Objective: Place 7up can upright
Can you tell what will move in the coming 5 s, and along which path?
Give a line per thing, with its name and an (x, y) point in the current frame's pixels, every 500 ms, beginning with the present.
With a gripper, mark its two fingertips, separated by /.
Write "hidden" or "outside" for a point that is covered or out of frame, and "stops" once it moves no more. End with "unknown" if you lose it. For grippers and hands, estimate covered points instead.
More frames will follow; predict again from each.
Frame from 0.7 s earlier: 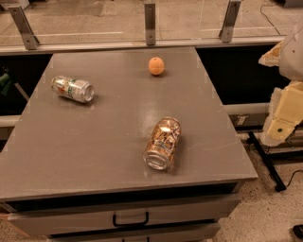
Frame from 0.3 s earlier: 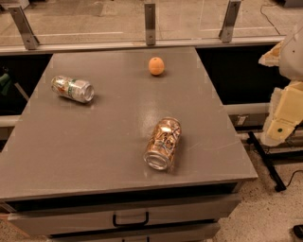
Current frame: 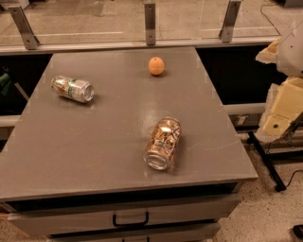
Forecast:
robot gripper with yellow fingers: (263, 138)/(257, 58) (196, 116)/(203, 42) (154, 102)/(166, 33) (124, 92)/(137, 27) (102, 88)/(116, 27) (80, 87)/(98, 33) (53, 90)/(81, 43) (52, 96)/(85, 52) (51, 102)/(89, 62) (50, 104)/(83, 68) (56, 103)/(78, 76)

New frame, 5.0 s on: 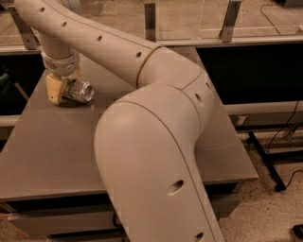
silver and green 7up can: (73, 89) (82, 73) (92, 56) (91, 54) (101, 52) (115, 52) (122, 57) (129, 63) (136, 74) (139, 78) (144, 80)
robot gripper with yellow fingers: (56, 103)/(78, 76) (66, 82)/(85, 59) (75, 61)/(91, 42) (72, 57)/(87, 40) (83, 52)/(97, 35) (98, 50)/(110, 34) (107, 56)/(118, 38) (115, 63)/(125, 45) (122, 73)/(133, 56) (125, 78)/(136, 60) (131, 82)/(141, 62)

